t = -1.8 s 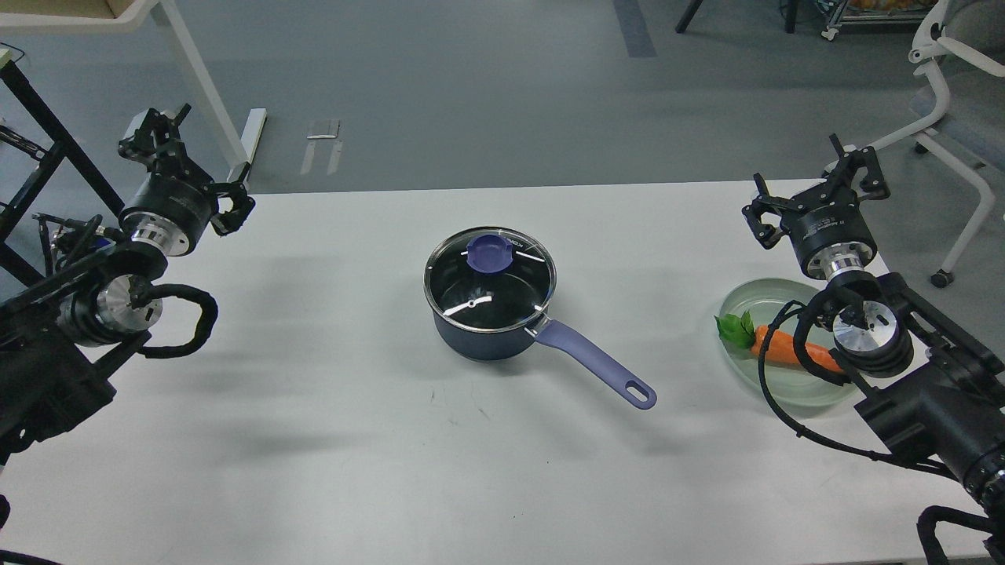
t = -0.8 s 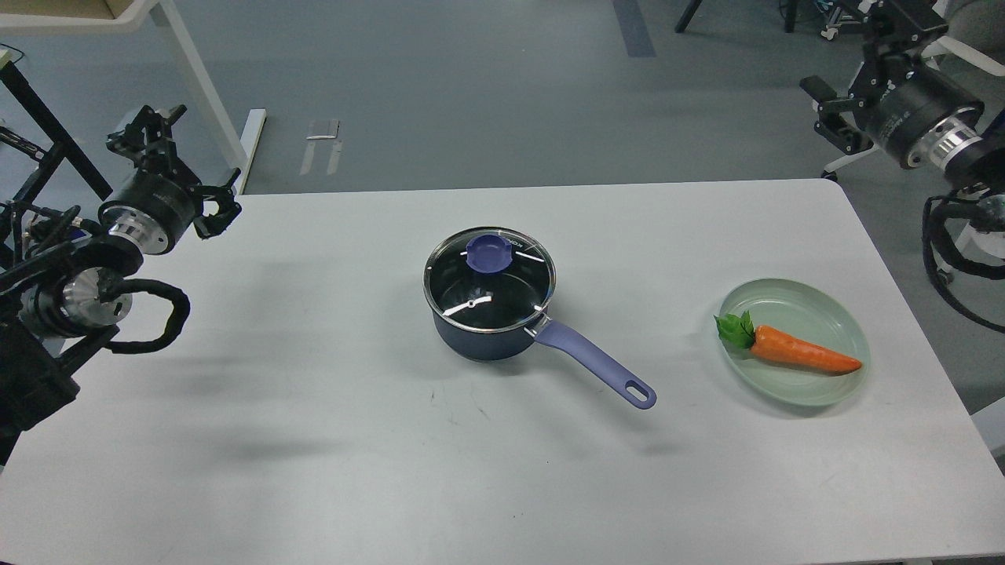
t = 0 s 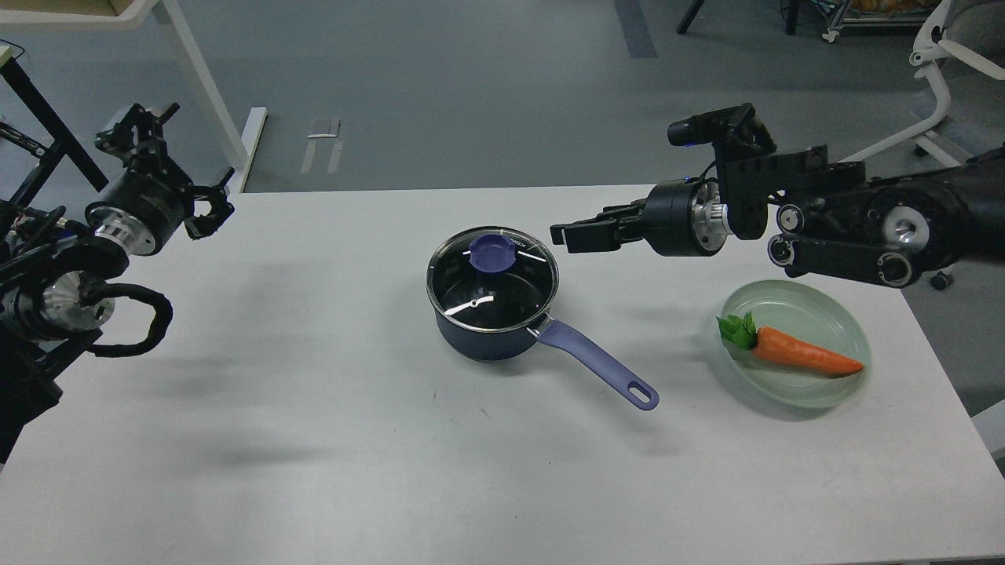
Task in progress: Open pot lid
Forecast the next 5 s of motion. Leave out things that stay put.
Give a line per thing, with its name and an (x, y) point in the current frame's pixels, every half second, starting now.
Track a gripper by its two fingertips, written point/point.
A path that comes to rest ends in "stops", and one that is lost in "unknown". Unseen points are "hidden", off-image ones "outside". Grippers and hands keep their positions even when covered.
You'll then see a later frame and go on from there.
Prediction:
robot's left gripper: (169, 108)/(222, 166) (146, 105)/(201, 163) (129, 91)/(186, 151) (118, 88)/(177, 149) (94, 84)/(154, 146) (98, 85)/(158, 147) (97, 82)/(157, 143) (93, 72)/(155, 135) (108, 49)/(163, 117) outside/(298, 61) (505, 183)/(462, 167)
robot's right gripper: (554, 236)/(602, 219) (545, 329)/(585, 298) (552, 357)/(586, 328) (567, 369)/(595, 343) (576, 373)/(602, 351) (578, 379)/(599, 360) (580, 374)/(601, 356) (582, 372)/(597, 358) (585, 369)/(597, 357) stops

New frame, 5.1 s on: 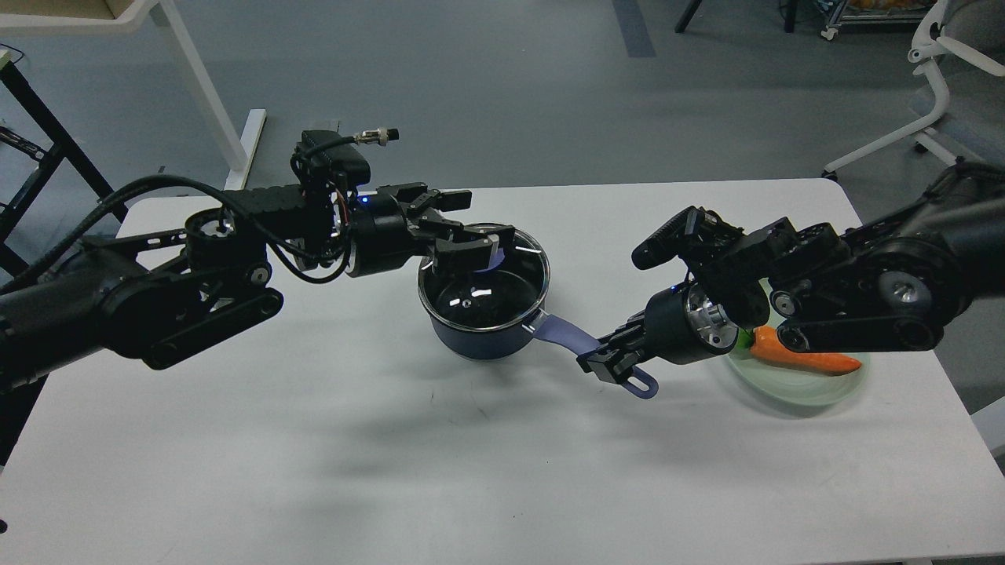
glass lid with purple knob: (484, 275) (481, 276) (479, 278) (476, 280) (480, 280) (487, 278) (417, 251) (294, 295) (249, 315) stops
robot's left gripper: (511, 228)/(470, 197) (520, 258)/(483, 216) (519, 268)/(483, 226) (510, 272)/(479, 235) (505, 265)/(487, 243) (510, 254)/(493, 236) (452, 218)/(435, 203) (313, 253)/(296, 241) (258, 286)/(239, 275) (267, 297)/(226, 273) (245, 228)/(190, 222)

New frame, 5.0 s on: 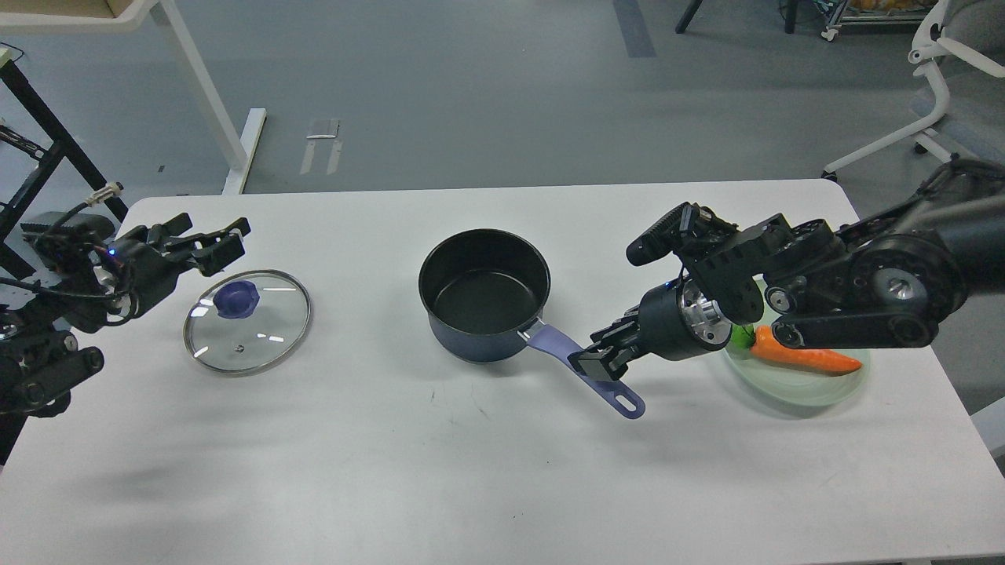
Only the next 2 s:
robot's left gripper: (243, 225)/(189, 220) (220, 114)/(180, 142) (244, 60)/(245, 117) (227, 59)/(270, 118) (213, 81)/(270, 132)
robot's right gripper: (570, 366)/(598, 339) (555, 217)/(604, 201) (650, 35)/(669, 82) outside/(781, 66) (831, 76)/(760, 119)

